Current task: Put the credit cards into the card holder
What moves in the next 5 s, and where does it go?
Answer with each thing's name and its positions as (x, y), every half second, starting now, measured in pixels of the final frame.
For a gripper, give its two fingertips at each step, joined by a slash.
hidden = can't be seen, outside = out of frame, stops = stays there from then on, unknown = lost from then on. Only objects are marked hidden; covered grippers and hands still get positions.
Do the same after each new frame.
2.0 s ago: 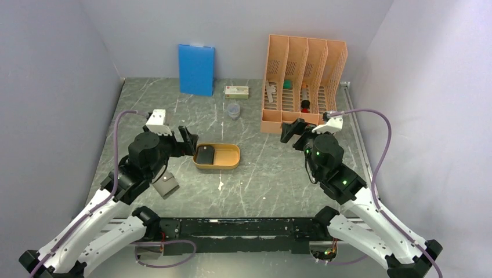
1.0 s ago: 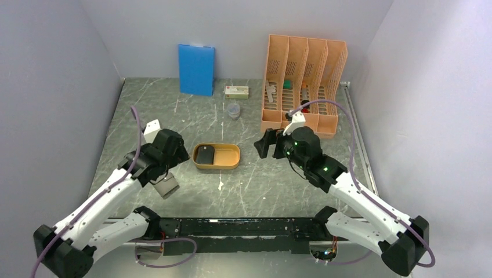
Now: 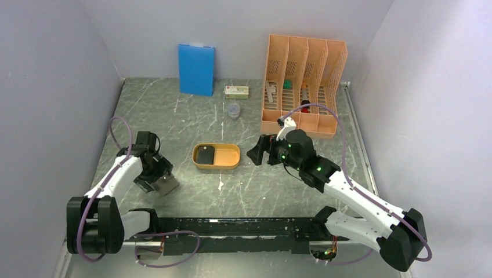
grey card holder: (165, 184) (177, 184) (196, 186) hidden (209, 188) (207, 187) (214, 188) (231, 185) (239, 185) stops
robot's left gripper: (154, 189)/(169, 174) (170, 187)/(182, 179) (186, 192)/(196, 186) (210, 202)/(221, 200) (194, 202)/(211, 198) (182, 188)/(196, 181) (203, 185)/(214, 182) (227, 186)/(239, 187) (208, 190)/(222, 190) (204, 191)/(221, 191) (204, 195)/(220, 194)
robot's right gripper: (248, 153)/(266, 149) (249, 155)/(268, 153) (253, 160)/(272, 158) (257, 167)/(276, 165) (244, 183)/(258, 179) (232, 184)/(245, 179) (241, 184)/(254, 180) (246, 186)/(259, 183) (251, 175)/(263, 177) (245, 182)/(255, 183) (239, 199)/(248, 199)

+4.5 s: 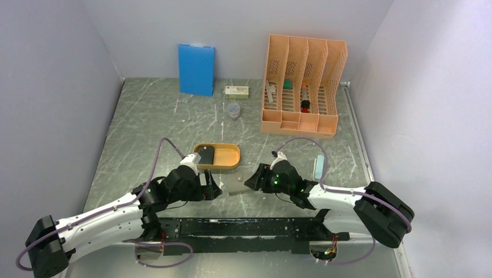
robot's left gripper: (204, 192)/(221, 191) (204, 195)/(220, 194) (202, 196)/(217, 194) (202, 198)/(217, 196) (209, 197)/(223, 196) (216, 187)/(228, 186) (228, 184)/(231, 183) stops
robot's right gripper: (245, 183)/(255, 184) (239, 199)/(248, 199) (249, 162)/(257, 163) (246, 171)/(251, 171) (244, 191)/(247, 191) (242, 179)/(250, 178) (235, 180)/(244, 178) (236, 181)/(245, 179) (234, 182)/(244, 179) (237, 181)/(244, 179) (241, 180)/(241, 180)

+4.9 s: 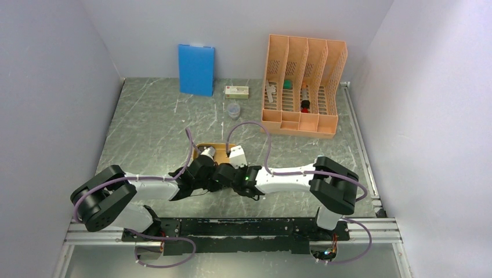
grey card holder: hidden hidden (241, 184) (240, 184) (239, 185) (239, 186) (239, 186) (236, 188) (234, 192) stops
robot's left gripper: (231, 184)/(231, 184) (232, 185)/(232, 185) (227, 185)/(236, 182) (226, 185)/(242, 183) (228, 185)/(244, 184) (234, 182)/(240, 182) (232, 181)/(232, 181) (216, 191)/(216, 191) (213, 192)/(221, 190) (210, 183)/(224, 182) (224, 187)/(238, 188)
robot's right gripper: (241, 180)/(241, 180) (248, 181)/(248, 181) (259, 183)/(259, 183) (251, 182)/(251, 182) (247, 180)/(247, 180) (250, 181)/(250, 181) (255, 182)/(255, 182) (262, 186)/(262, 186) (259, 184)/(259, 184) (255, 181)/(255, 181) (251, 181)/(251, 181)

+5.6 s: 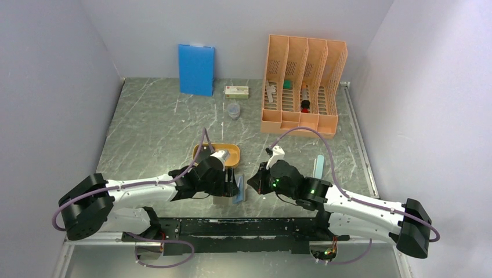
robot's left gripper: (227, 190)/(239, 192) (230, 191)/(233, 191) (227, 192)/(227, 192) (227, 192)/(227, 192) (227, 192)/(227, 192) (225, 192)/(227, 192) (221, 185)/(231, 185) (228, 187)/(240, 187) (230, 189)/(240, 189) (234, 189)/(234, 189) (235, 189)/(235, 189)
robot's right gripper: (249, 180)/(249, 180) (250, 182)/(250, 182) (261, 187)/(271, 187) (242, 190)/(258, 189) (244, 197)/(253, 197) (245, 195)/(246, 195) (245, 194)/(246, 195) (243, 194)/(245, 194) (242, 195)/(245, 195) (243, 194)/(247, 194) (246, 196)/(249, 196)

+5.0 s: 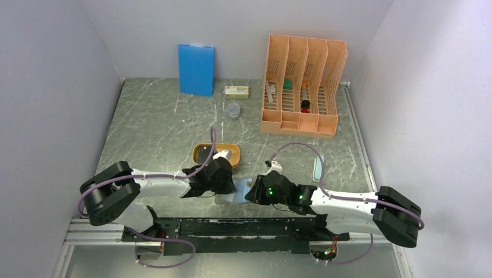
robot's left gripper: (235, 189)/(235, 189) (228, 188)/(239, 189) (227, 186)/(241, 186) (228, 187)/(240, 188) (226, 187)/(229, 188) (214, 185)/(220, 186) (230, 181)/(233, 181) (230, 192)/(230, 192) (230, 191)/(230, 191) (227, 193)/(227, 193) (223, 194)/(223, 194)
robot's right gripper: (246, 196)/(249, 196) (245, 195)/(245, 195) (242, 193)/(242, 193) (241, 194)/(241, 194) (241, 192)/(242, 192) (246, 192)/(246, 192) (246, 193)/(246, 193) (250, 196)/(254, 196) (256, 193)/(263, 193) (240, 194)/(245, 194) (247, 192)/(252, 192)

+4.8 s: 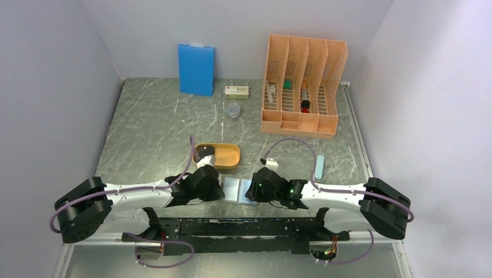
robot's left gripper: (224, 194)/(224, 194) (222, 192)/(223, 192) (216, 186)/(224, 185) (217, 186)/(229, 187) (224, 187)/(230, 188) (221, 192)/(221, 192) (210, 192)/(221, 191) (190, 174)/(207, 170) (201, 169)/(215, 168) (230, 181)/(235, 182) (220, 196)/(224, 196)
robot's right gripper: (246, 194)/(251, 194) (244, 189)/(251, 189) (243, 186)/(251, 185) (245, 187)/(255, 187) (243, 190)/(252, 189) (241, 188)/(250, 188) (235, 183)/(245, 182) (217, 162)/(229, 162) (214, 153)/(226, 154) (226, 149)/(237, 150) (214, 148)/(226, 150)

